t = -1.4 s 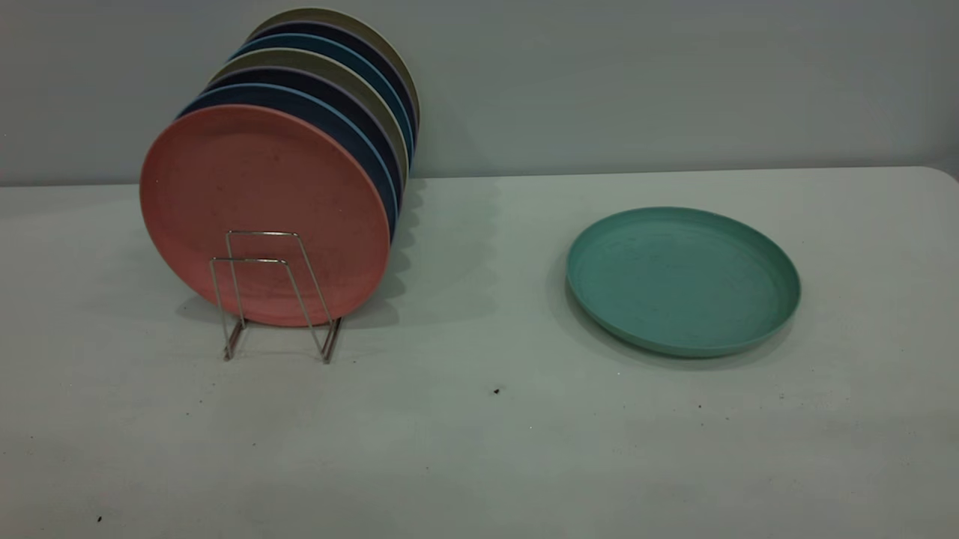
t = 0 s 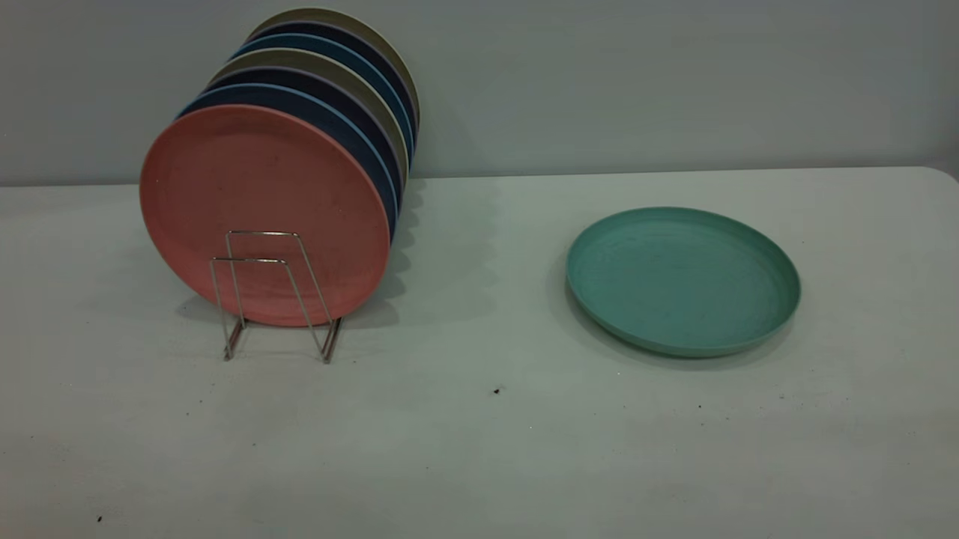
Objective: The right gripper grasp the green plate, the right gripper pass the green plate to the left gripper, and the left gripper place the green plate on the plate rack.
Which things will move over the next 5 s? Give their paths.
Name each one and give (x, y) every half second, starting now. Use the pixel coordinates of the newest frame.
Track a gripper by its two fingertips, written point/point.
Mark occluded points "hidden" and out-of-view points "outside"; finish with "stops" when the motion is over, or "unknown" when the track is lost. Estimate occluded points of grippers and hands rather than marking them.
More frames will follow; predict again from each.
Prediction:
green plate: (683, 281) (683, 281) (683, 281) (683, 281) (683, 281) (683, 281) (670, 276) (650, 267) (603, 235) (541, 191) (479, 146)
robot's left gripper: outside outside outside (122, 62)/(173, 53) (400, 173)/(448, 164) (465, 249)/(517, 247) (464, 246)/(517, 242) (472, 240)/(526, 229) (478, 244)/(532, 224) (488, 228)/(504, 222) (414, 136)/(425, 133)
robot's right gripper: outside outside outside (836, 174)/(893, 189) (768, 224)/(814, 244) (794, 269)/(830, 292) (760, 280)/(789, 302) (756, 291)/(757, 292) (708, 223)/(708, 224) (667, 236)/(667, 237) (769, 33)/(786, 69)

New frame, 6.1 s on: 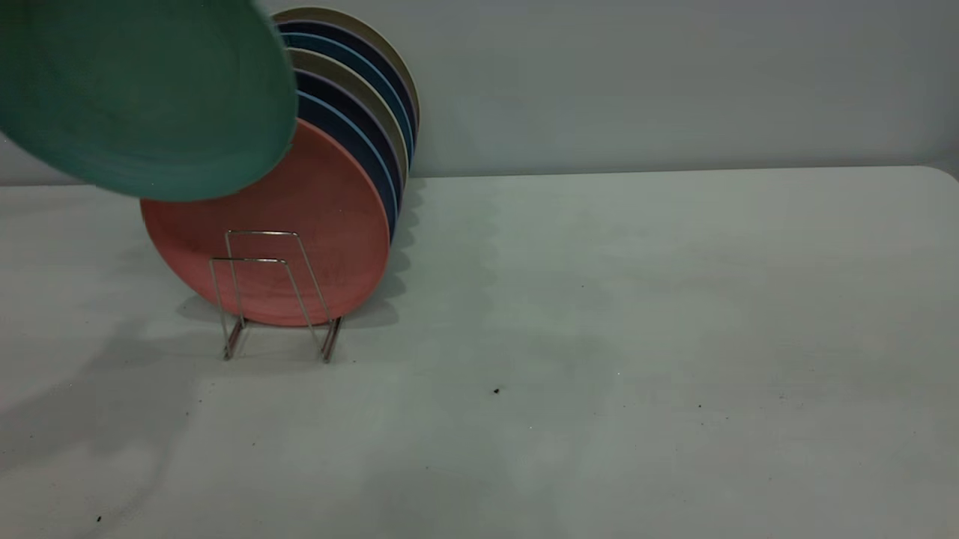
green plate: (135, 72) (146, 91) (157, 109) (175, 141) (200, 177) (232, 218) (249, 240) stops
robot's left gripper: outside outside (159, 16)/(154, 31) (179, 58)/(175, 71) (203, 104)/(200, 117) (217, 119)/(214, 137) (218, 106)/(214, 144) (214, 88)/(214, 125) (150, 9)/(156, 45) outside outside

